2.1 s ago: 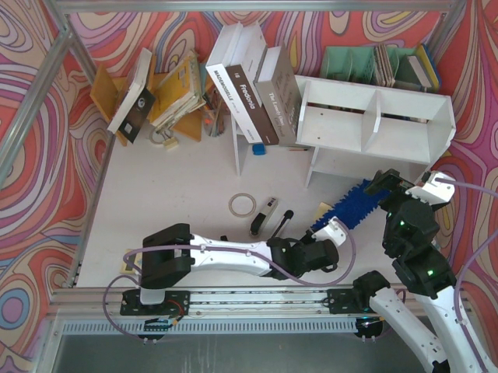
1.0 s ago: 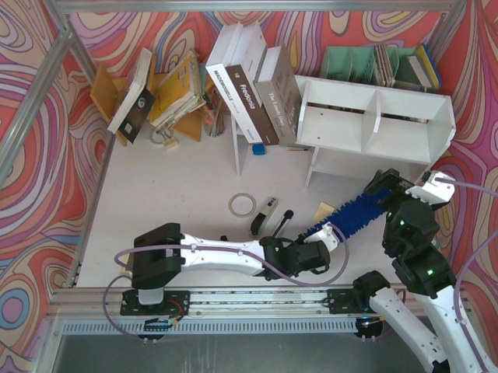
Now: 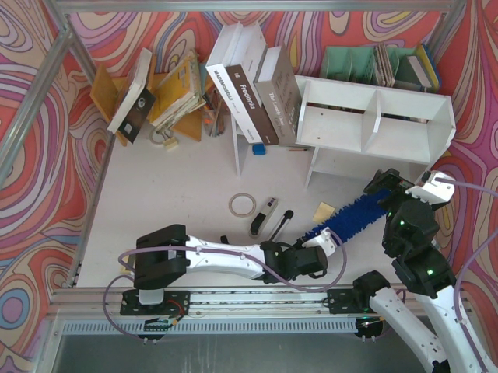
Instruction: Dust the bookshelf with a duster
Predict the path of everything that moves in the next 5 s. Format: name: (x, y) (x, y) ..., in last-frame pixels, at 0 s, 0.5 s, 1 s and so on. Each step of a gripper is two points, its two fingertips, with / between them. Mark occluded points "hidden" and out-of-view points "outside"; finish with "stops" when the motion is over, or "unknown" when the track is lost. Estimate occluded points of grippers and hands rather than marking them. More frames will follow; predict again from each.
blue fluffy duster: (350, 218) (348, 214) (350, 217) (348, 212) (351, 211) (353, 208) (348, 205) (328, 204) (308, 205) (300, 207) (300, 206)
robot's left gripper: (294, 256)/(298, 262) (299, 247)/(303, 253) (296, 253)/(301, 259) (299, 244)/(304, 251) (302, 246)/(306, 252) (306, 243)/(311, 249) (304, 240)/(309, 246) (285, 247)/(291, 252) (264, 256)/(271, 261) (257, 267)/(264, 272) (260, 259)/(267, 263)

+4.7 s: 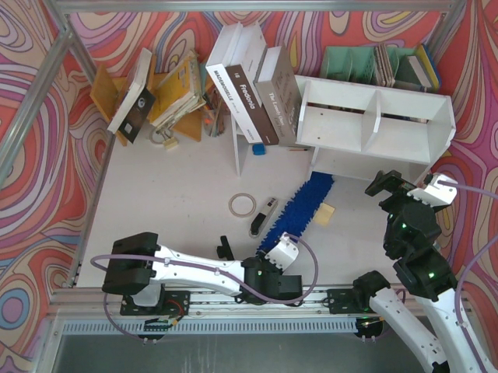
blue fluffy duster: (300, 209) (300, 206) (304, 212) (307, 220) (291, 219) (259, 199) (251, 182) (259, 175) (249, 171) (237, 169) (242, 172)
robot's left gripper: (257, 268)/(263, 273) (261, 259)/(267, 264) (260, 268)/(266, 273) (255, 271)/(261, 277) (231, 273)/(237, 280) (208, 265)/(215, 270) (211, 256)/(219, 259) (230, 242)/(238, 246) (218, 232)/(226, 235) (212, 232)/(220, 235) (216, 243)/(223, 245)

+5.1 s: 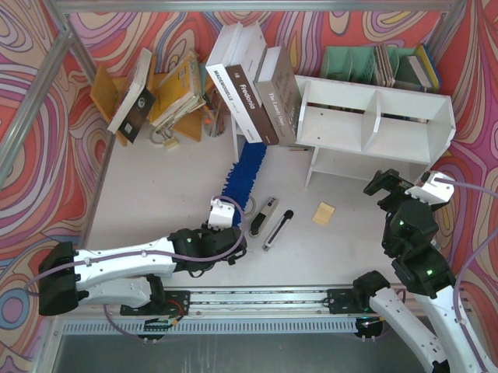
blue fluffy duster: (244, 173) (240, 169) (243, 171) (242, 169) (242, 168) (245, 169) (244, 166) (236, 160) (249, 160) (274, 165) (289, 168)
robot's left gripper: (216, 243)/(224, 245) (212, 228)/(220, 230) (217, 243)/(225, 245) (219, 235)/(226, 236) (216, 227)/(224, 229) (221, 245)/(228, 246) (220, 231)/(228, 233) (212, 219)/(220, 222) (215, 218)/(223, 221) (242, 221)/(249, 224) (262, 229)/(270, 232)

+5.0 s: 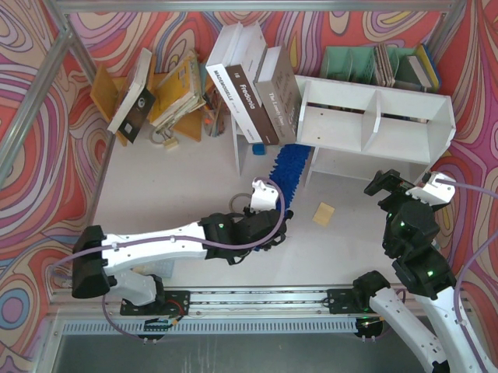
blue fluffy duster: (290, 168) (296, 169) (295, 168) (295, 168) (293, 167) (292, 167) (294, 170) (294, 170) (280, 167) (256, 164) (243, 162)
robot's left gripper: (263, 229)/(271, 232) (269, 240)/(276, 242) (269, 231)/(277, 233) (271, 239)/(279, 241) (270, 243)/(277, 246) (269, 228)/(276, 230) (266, 241)/(273, 244) (265, 240)/(273, 243) (259, 223)/(267, 225) (227, 219)/(235, 221) (221, 221)/(229, 223)

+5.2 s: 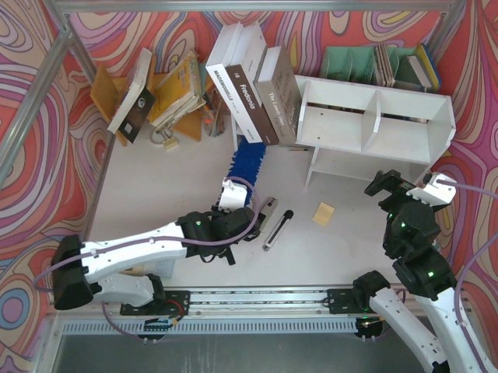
blue fluffy duster: (247, 162) (248, 168) (248, 166) (264, 164) (289, 170) (293, 174) (292, 175) (289, 177) (268, 187) (270, 210) (278, 210)
robot's left gripper: (225, 225)/(232, 227) (221, 241)/(228, 243) (227, 233)/(235, 235) (243, 224)/(251, 226) (262, 233)/(270, 236) (264, 246)/(271, 249) (267, 254)/(274, 256) (259, 246)/(267, 249) (228, 259)/(235, 262) (219, 278)/(226, 283) (220, 279)/(227, 285)

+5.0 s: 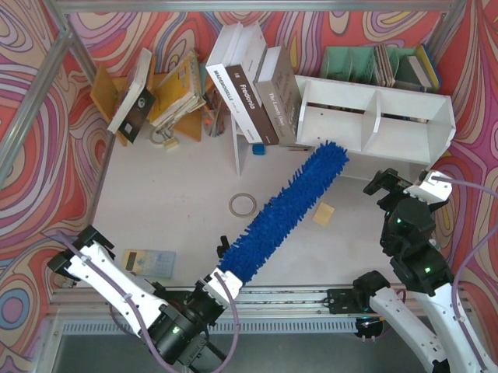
blue fluffy duster: (280, 215) (258, 151) (252, 117) (268, 138) (284, 147) (326, 140) (354, 137) (358, 144) (365, 159) (373, 173) (372, 193)
robot's left gripper: (220, 282)/(227, 288) (212, 240)/(221, 245) (206, 217)/(215, 221) (220, 216)/(228, 221) (230, 219)/(238, 225) (274, 211)/(281, 219) (283, 192)/(290, 199) (277, 201)/(283, 208) (285, 219)/(290, 227) (285, 223)/(290, 231) (260, 204)/(285, 228)
robot's right gripper: (381, 172)/(412, 187) (381, 172)/(412, 187) (381, 171)/(411, 187) (380, 171)/(411, 187) (380, 171)/(411, 187) (380, 171)/(411, 186) (380, 161)/(409, 173) (348, 166)/(367, 179) (340, 155)/(352, 169) (354, 162)/(355, 164) (370, 177)/(371, 180)

